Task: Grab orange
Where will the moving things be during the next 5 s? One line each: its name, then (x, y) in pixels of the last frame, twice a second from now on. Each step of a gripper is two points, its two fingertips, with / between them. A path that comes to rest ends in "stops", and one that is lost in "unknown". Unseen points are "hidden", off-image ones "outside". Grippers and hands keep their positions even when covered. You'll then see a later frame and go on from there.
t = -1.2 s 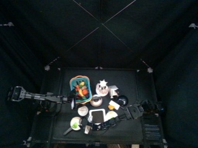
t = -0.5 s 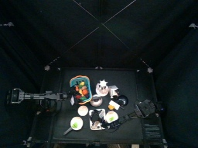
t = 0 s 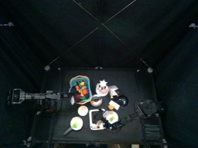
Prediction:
robot's left gripper: (82, 93)/(83, 99) (83, 92)/(85, 98) (84, 92)/(85, 98) (82, 87)/(84, 94) (79, 84)/(81, 91) (80, 83)/(83, 89) (84, 85)/(86, 91) (85, 88)/(87, 94) stops
robot's right gripper: (93, 115)/(98, 109) (95, 113)/(100, 108) (96, 114)/(101, 108) (100, 109)/(105, 104) (102, 102)/(107, 98) (100, 98)/(106, 94) stops

